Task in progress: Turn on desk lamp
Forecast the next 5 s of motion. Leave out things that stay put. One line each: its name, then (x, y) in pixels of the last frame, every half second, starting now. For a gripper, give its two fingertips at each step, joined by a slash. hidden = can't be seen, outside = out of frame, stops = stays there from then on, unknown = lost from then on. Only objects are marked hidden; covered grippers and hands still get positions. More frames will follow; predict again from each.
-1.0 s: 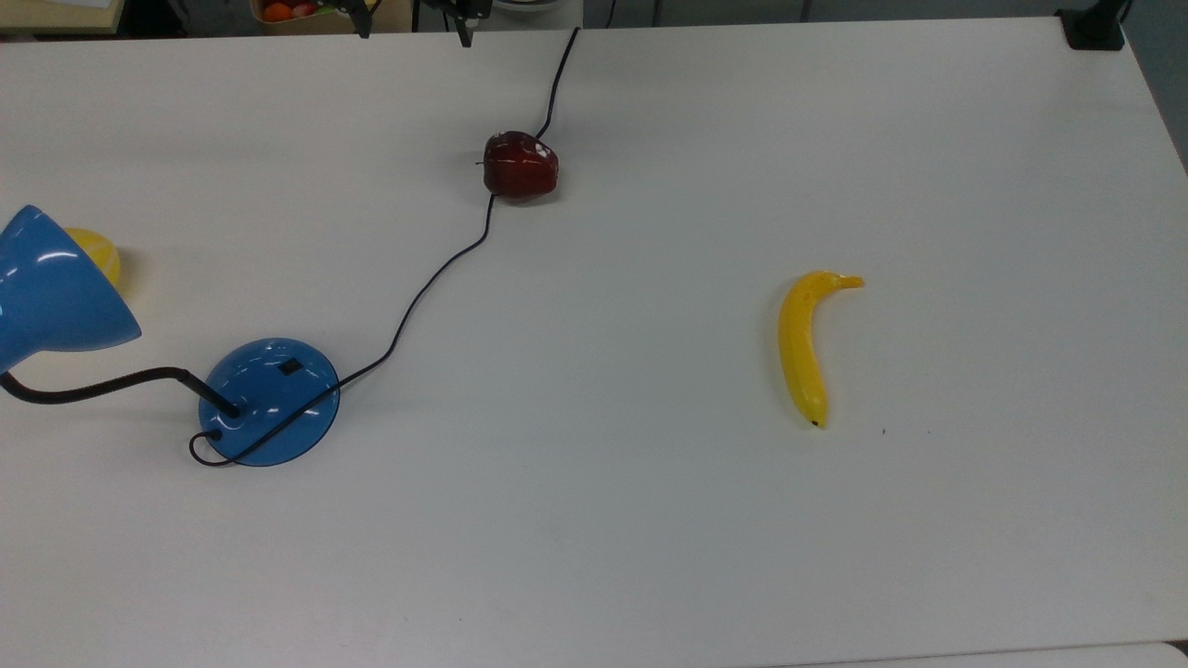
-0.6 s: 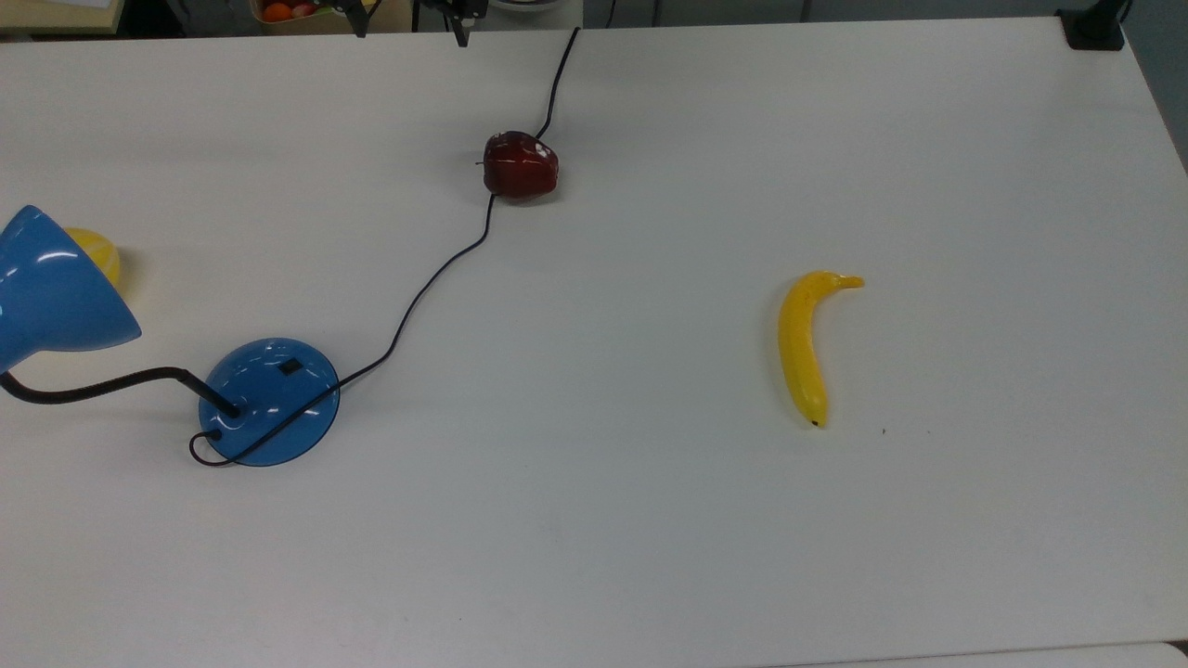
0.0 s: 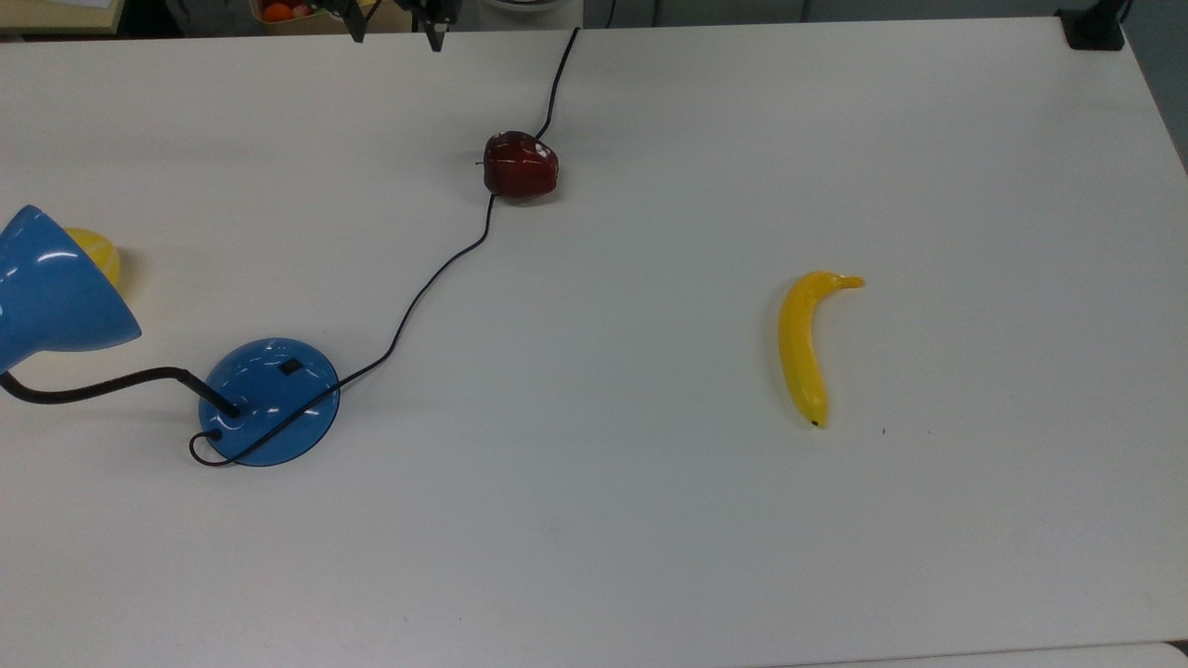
gripper: (361, 34)/(435, 42) (333, 122)/(334, 122) (252, 244)/(252, 244) (247, 319)/(247, 320) (262, 349)/(263, 349) (280, 366)/(281, 367) (278, 370)/(278, 371) (274, 372)/(275, 372) (261, 329)/(262, 330) (391, 226)/(392, 226) (412, 86)/(456, 93)

